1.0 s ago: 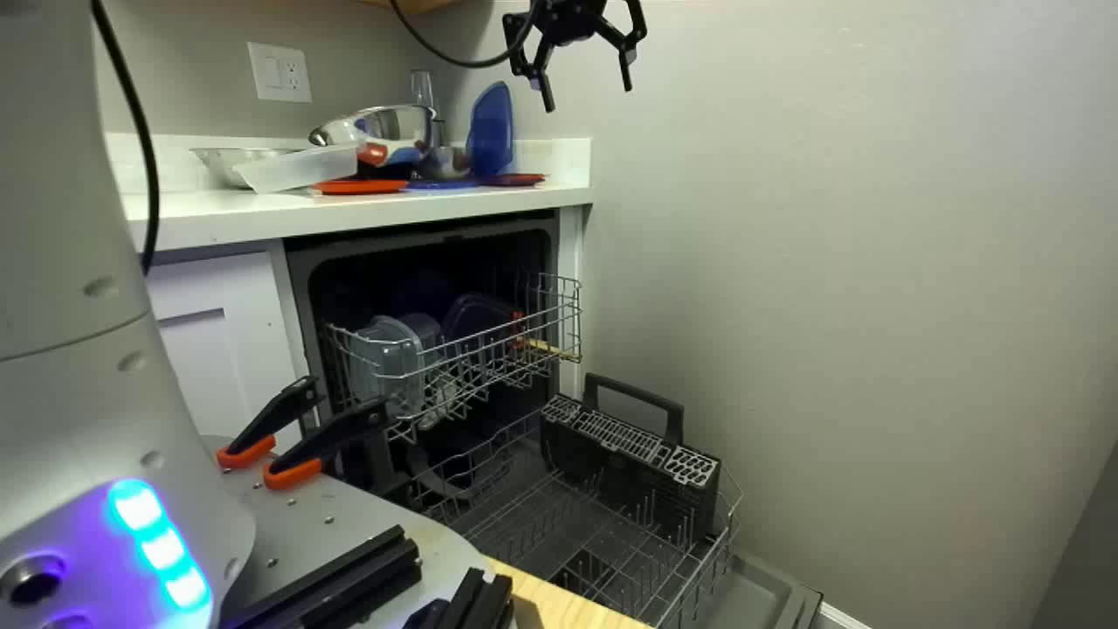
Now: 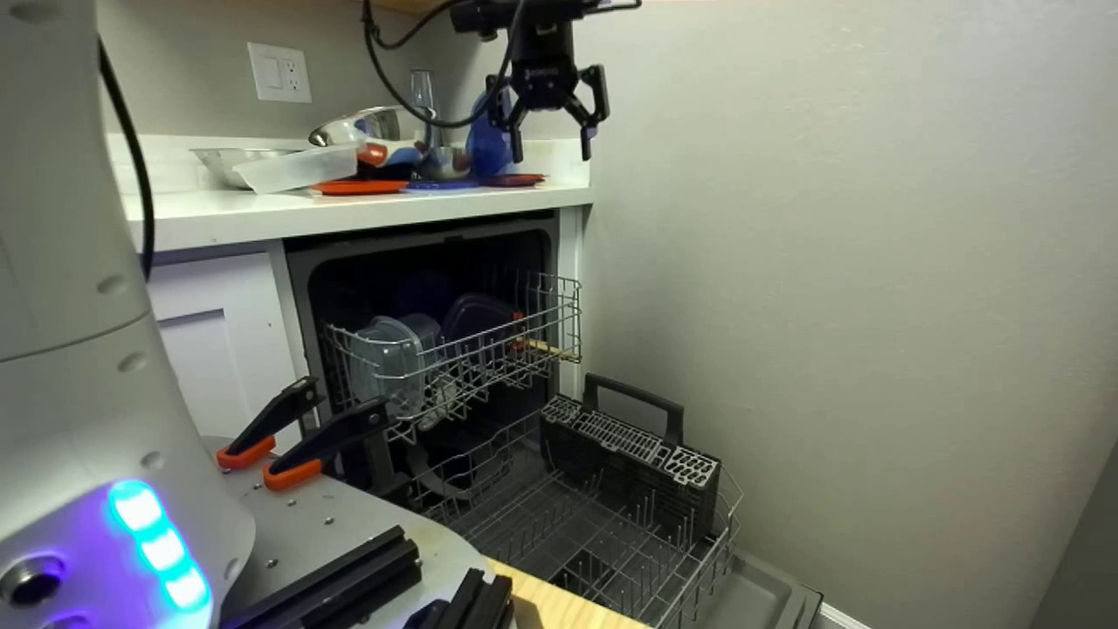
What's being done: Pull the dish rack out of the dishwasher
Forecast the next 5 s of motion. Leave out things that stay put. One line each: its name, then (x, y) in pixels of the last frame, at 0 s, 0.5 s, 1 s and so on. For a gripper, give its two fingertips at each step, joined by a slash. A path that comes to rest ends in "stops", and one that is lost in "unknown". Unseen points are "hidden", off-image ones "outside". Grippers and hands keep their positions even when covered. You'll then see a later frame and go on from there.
gray wire dish rack with plastic containers: (433, 348) (433, 348) (433, 348) (433, 348) (433, 348) (434, 348) (437, 349) (451, 356) (464, 364) (478, 372) (490, 377)
gripper: (585, 158)/(523, 161) (529, 217)/(480, 202) (527, 251)/(487, 230) (536, 281)/(500, 259) (543, 308)/(510, 286) (557, 332)/(524, 312) (569, 342)/(536, 323) (603, 354)/(567, 338) (631, 370)/(593, 355) (653, 377)/(613, 363) (685, 380)/(642, 369)

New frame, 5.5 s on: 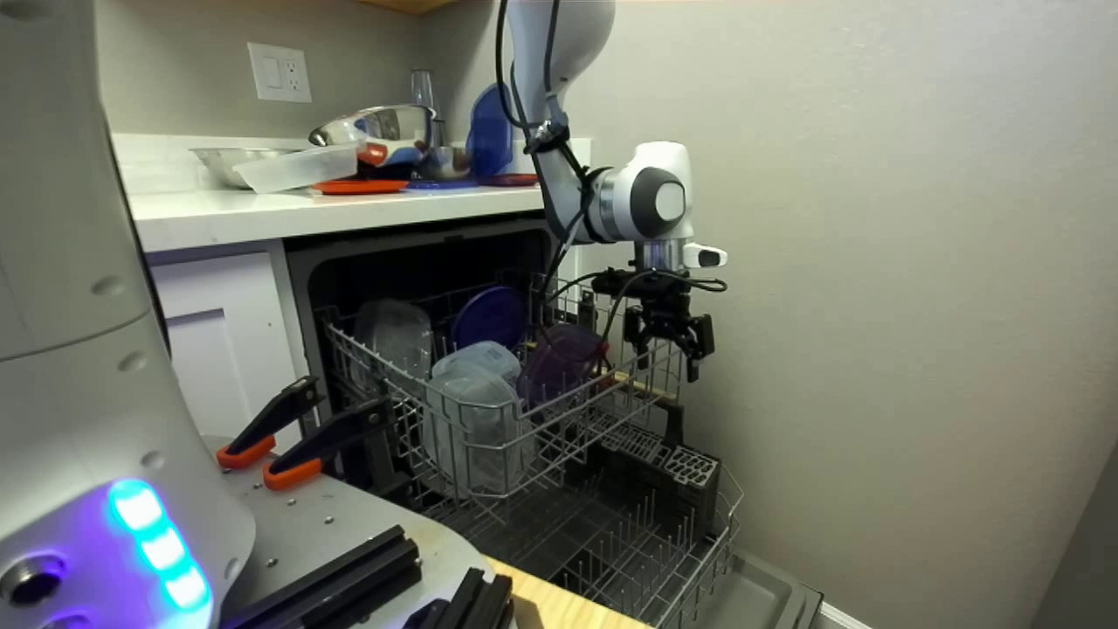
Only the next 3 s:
gripper: (691, 380)/(646, 370) (690, 388)/(646, 376) (713, 392)/(667, 382) (706, 352)/(659, 343) (673, 269)/(625, 262) (637, 251)/(593, 240) (627, 251)/(585, 237)

